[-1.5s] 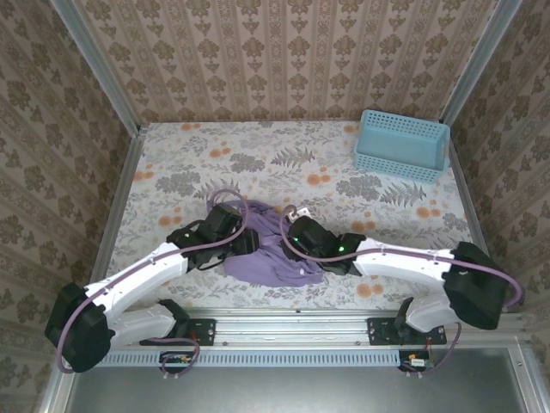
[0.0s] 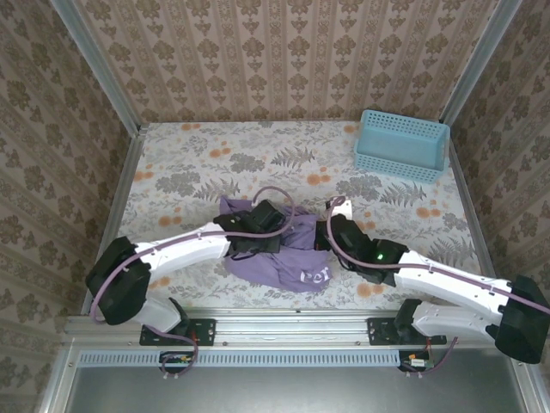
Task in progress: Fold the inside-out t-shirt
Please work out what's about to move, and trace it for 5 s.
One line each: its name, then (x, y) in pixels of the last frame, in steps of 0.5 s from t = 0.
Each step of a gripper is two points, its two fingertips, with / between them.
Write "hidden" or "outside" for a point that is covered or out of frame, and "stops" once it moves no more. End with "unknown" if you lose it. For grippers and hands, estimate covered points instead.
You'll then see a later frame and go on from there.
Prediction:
purple t-shirt: (274, 247) (286, 167) (275, 206) (264, 200) (255, 195) (256, 205) (257, 217) (265, 221) (269, 222) (268, 220) (267, 218)
robot's left gripper: (272, 240)/(273, 240) (222, 142)/(222, 142) (234, 185)/(235, 185) (216, 160)/(217, 160) (187, 145)/(188, 145) (261, 185)/(261, 185) (281, 169)/(281, 169) (280, 198)/(303, 202) (273, 230)/(293, 234) (267, 237)/(270, 237) (268, 244)/(269, 244)
robot's right gripper: (320, 222)/(321, 221) (347, 148)/(348, 148) (311, 185)/(311, 185) (311, 151)/(311, 151) (312, 125)/(312, 125) (292, 150)/(296, 150) (300, 196)/(322, 193) (328, 229)/(350, 230) (310, 232)/(331, 234) (293, 231)/(312, 233) (292, 231)/(296, 232)

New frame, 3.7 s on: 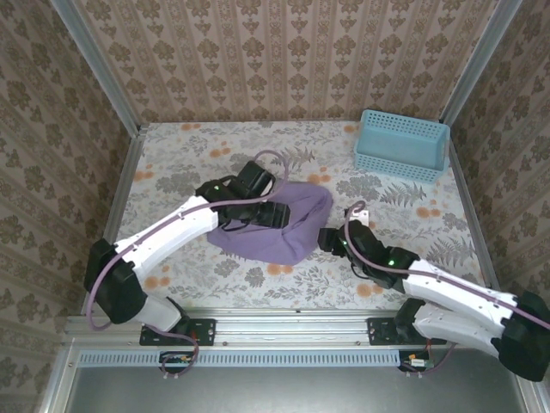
robot's left gripper: (260, 214)/(284, 218) (272, 233)/(286, 236) (268, 238)/(270, 238) (268, 242)/(268, 242) (275, 245)/(276, 245) (275, 249)/(275, 249) (276, 248)/(277, 248) (266, 244)/(266, 244) (286, 253)/(286, 253) stops
robot's right gripper: (324, 231)/(347, 233) (305, 230)/(325, 233) (286, 228)/(304, 230) (302, 237)/(302, 237) (316, 256)/(318, 256) (301, 242)/(314, 242) (297, 245)/(302, 245) (315, 247)/(316, 247) (324, 246)/(335, 246) (314, 254)/(327, 252) (307, 245)/(322, 243)

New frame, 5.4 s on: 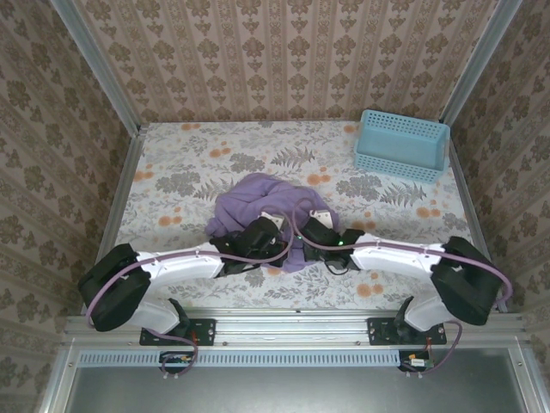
purple t-shirt: (272, 221) (273, 222) (273, 223) (274, 224) (274, 225) (275, 226) (277, 229) (280, 232) (270, 228) (259, 227) (256, 234)
robot's left gripper: (286, 248)/(286, 248) (279, 240)/(282, 241) (283, 248)/(298, 257) (283, 240)/(298, 247) (299, 251)/(300, 252) (304, 256)/(305, 256) (309, 256)/(314, 260) (295, 231)/(312, 239) (286, 231)/(305, 238) (254, 224)/(276, 225) (260, 237)/(283, 239)
robot's right gripper: (314, 243)/(315, 243) (319, 249)/(320, 249) (322, 250)/(323, 250) (318, 253)/(318, 253) (338, 251)/(347, 251) (327, 263)/(348, 261) (337, 245)/(358, 247) (364, 259)/(382, 263) (339, 260)/(362, 264) (346, 255)/(360, 257) (326, 242)/(337, 243)

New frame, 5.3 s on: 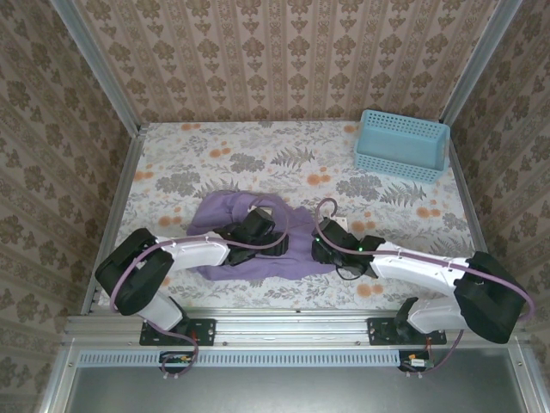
robot's left gripper: (259, 238)/(282, 241) (259, 239)/(282, 241) (256, 240)/(280, 243) (254, 239)/(278, 243) (255, 240)/(279, 244) (251, 239)/(276, 243) (249, 238)/(274, 241) (251, 241)/(276, 246) (250, 242)/(275, 248) (274, 232)/(300, 244) (302, 241)/(317, 252)
robot's right gripper: (317, 247)/(328, 247) (318, 244)/(320, 244) (330, 240)/(334, 240) (328, 249)/(339, 249) (314, 251)/(325, 250) (329, 245)/(330, 245) (345, 251)/(351, 251) (338, 255)/(349, 255) (348, 243)/(349, 243) (344, 244)/(344, 244) (349, 242)/(350, 242)

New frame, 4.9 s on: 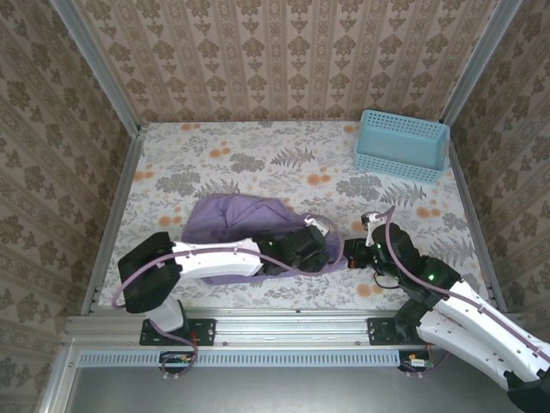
purple t-shirt: (256, 242) (260, 242) (255, 241) (249, 241) (243, 240) (241, 241) stops
robot's left gripper: (302, 242)/(320, 256) (298, 236)/(313, 246) (279, 233)/(299, 243) (271, 232)/(292, 240) (250, 225)/(274, 228) (244, 229)/(268, 231) (242, 233)/(267, 236) (242, 231)/(267, 234) (239, 229)/(264, 231) (243, 230)/(268, 232) (238, 231)/(264, 233)
robot's right gripper: (344, 243)/(344, 243) (377, 247)/(381, 248) (338, 253)/(354, 254) (327, 262)/(332, 261) (331, 262)/(331, 261) (336, 254)/(347, 254) (311, 240)/(324, 239) (303, 276)/(305, 275) (326, 280)/(330, 279) (325, 248)/(342, 249) (322, 260)/(341, 260)

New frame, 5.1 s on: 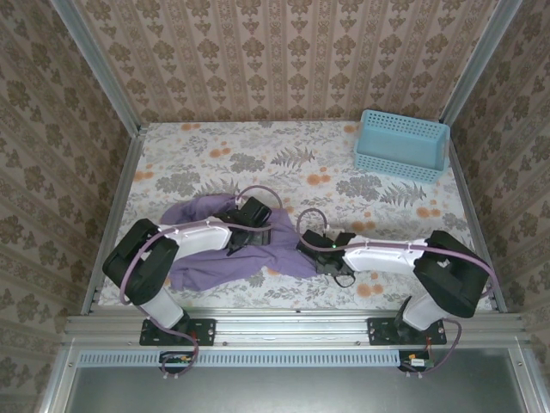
robot's left gripper: (236, 231)/(262, 233) (237, 232)/(263, 234) (238, 220)/(267, 223) (287, 235)/(309, 251) (292, 226)/(298, 229) (302, 232)/(302, 232) (301, 226)/(302, 226) (303, 222)/(304, 223) stops
robot's right gripper: (327, 263)/(342, 263) (341, 266)/(342, 266) (339, 240)/(339, 240) (321, 238)/(321, 238) (321, 244)/(321, 244) (341, 232)/(341, 232) (332, 224)/(348, 224) (324, 238)/(342, 231) (328, 226)/(349, 218) (341, 216)/(348, 214) (323, 240)/(339, 231)

